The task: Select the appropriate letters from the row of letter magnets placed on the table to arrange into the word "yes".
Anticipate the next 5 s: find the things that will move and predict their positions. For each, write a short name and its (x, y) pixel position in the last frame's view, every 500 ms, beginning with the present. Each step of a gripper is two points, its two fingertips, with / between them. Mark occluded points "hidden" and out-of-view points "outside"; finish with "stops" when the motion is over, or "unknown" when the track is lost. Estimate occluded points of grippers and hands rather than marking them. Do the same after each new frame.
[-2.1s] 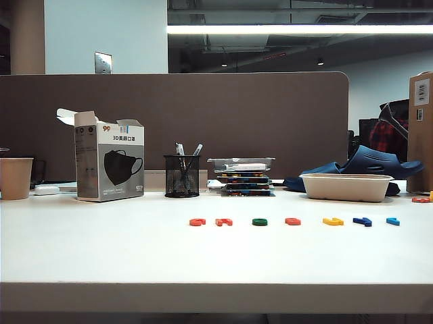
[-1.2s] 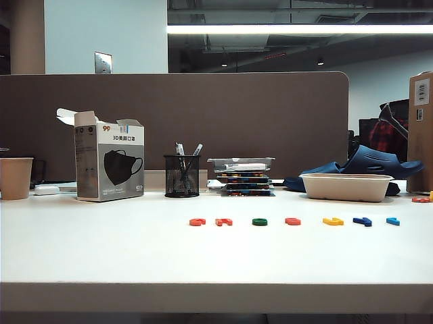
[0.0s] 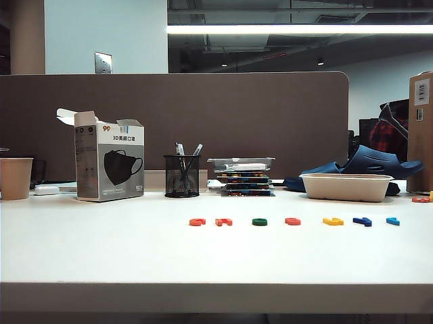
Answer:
robot's right gripper: outside outside outside outside outside outside outside outside outside (388, 48)/(389, 48) (341, 126)/(350, 130)

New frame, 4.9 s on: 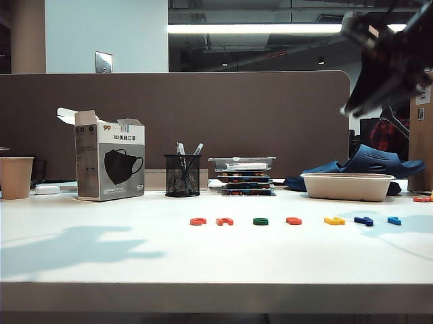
robot's right gripper: (347, 110)/(354, 113) (333, 158)/(346, 163) (338, 197)/(349, 197) (348, 213)/(357, 211) (346, 220)/(355, 217) (346, 220)/(354, 218) (355, 219)/(362, 217) (358, 213)/(365, 211) (355, 216)/(362, 215) (355, 219)/(363, 218) (358, 220)/(364, 219)

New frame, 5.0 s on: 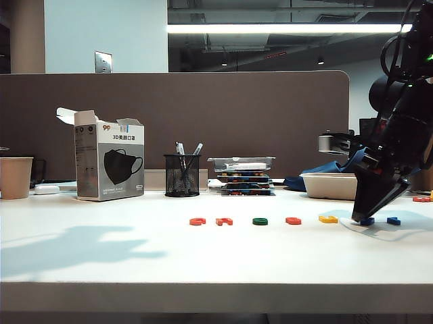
dark blue letter y: (366, 221) (372, 221) (375, 221) (368, 211) (347, 193) (296, 187) (259, 189) (243, 201) (231, 221) (225, 236) (224, 241)
robot's right gripper: (358, 220)/(364, 219) (363, 220)/(365, 220) (363, 220)/(364, 220) (357, 209)/(358, 209) (337, 189)/(338, 189) (286, 184)/(288, 185) (249, 187)/(251, 187) (233, 202)/(235, 202) (218, 215)/(220, 216) (213, 234)/(215, 234) (211, 235)/(214, 235)

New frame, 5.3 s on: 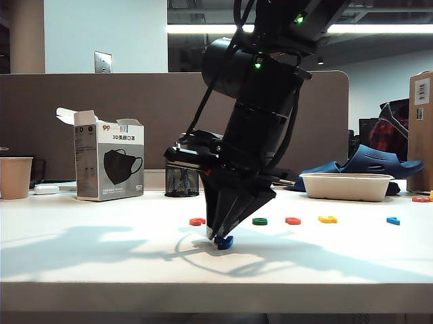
robot's right gripper: (209, 234)/(216, 235) (200, 228)/(215, 229) (210, 199)/(224, 200) (241, 176)/(259, 178) (247, 131)/(277, 134) (242, 167)/(274, 170) (243, 200)/(275, 201) (245, 208)/(277, 211) (243, 216)/(275, 219) (242, 218)/(273, 220) (244, 220)/(274, 222)

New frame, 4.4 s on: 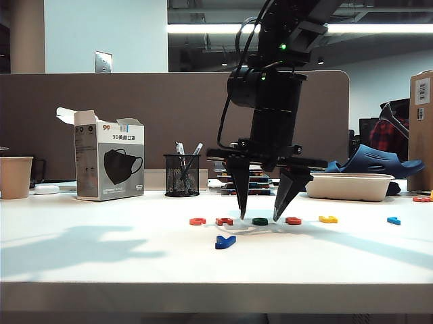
green letter e: (260, 221) (260, 221) (260, 221) (260, 221) (260, 221) (261, 221) (264, 216) (272, 202) (275, 202) (258, 201) (256, 184)
robot's right gripper: (242, 217)/(273, 220) (243, 220)/(274, 222) (247, 221)/(271, 222) (252, 221)/(266, 223) (251, 221)/(265, 222) (252, 222)/(267, 223) (254, 215)/(269, 216) (264, 200)/(279, 201) (273, 203)/(289, 203) (247, 200)/(265, 200) (247, 182)/(265, 183)

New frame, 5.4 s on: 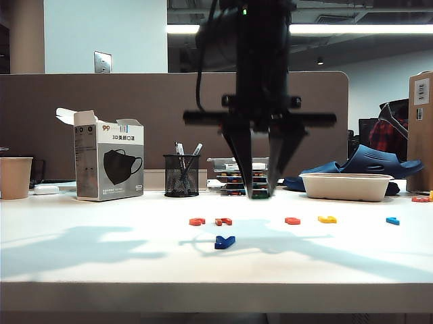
green letter e: (260, 196) (257, 227) (256, 232) (268, 242) stops
robot's right gripper: (251, 197)/(268, 197) (248, 227)/(266, 227) (245, 232)/(263, 233) (257, 245)/(276, 245) (264, 248)/(283, 247) (253, 247)/(287, 246) (254, 244)/(286, 243) (258, 181)/(288, 183) (273, 169)/(310, 172) (278, 170)/(312, 174) (276, 195)/(308, 199)

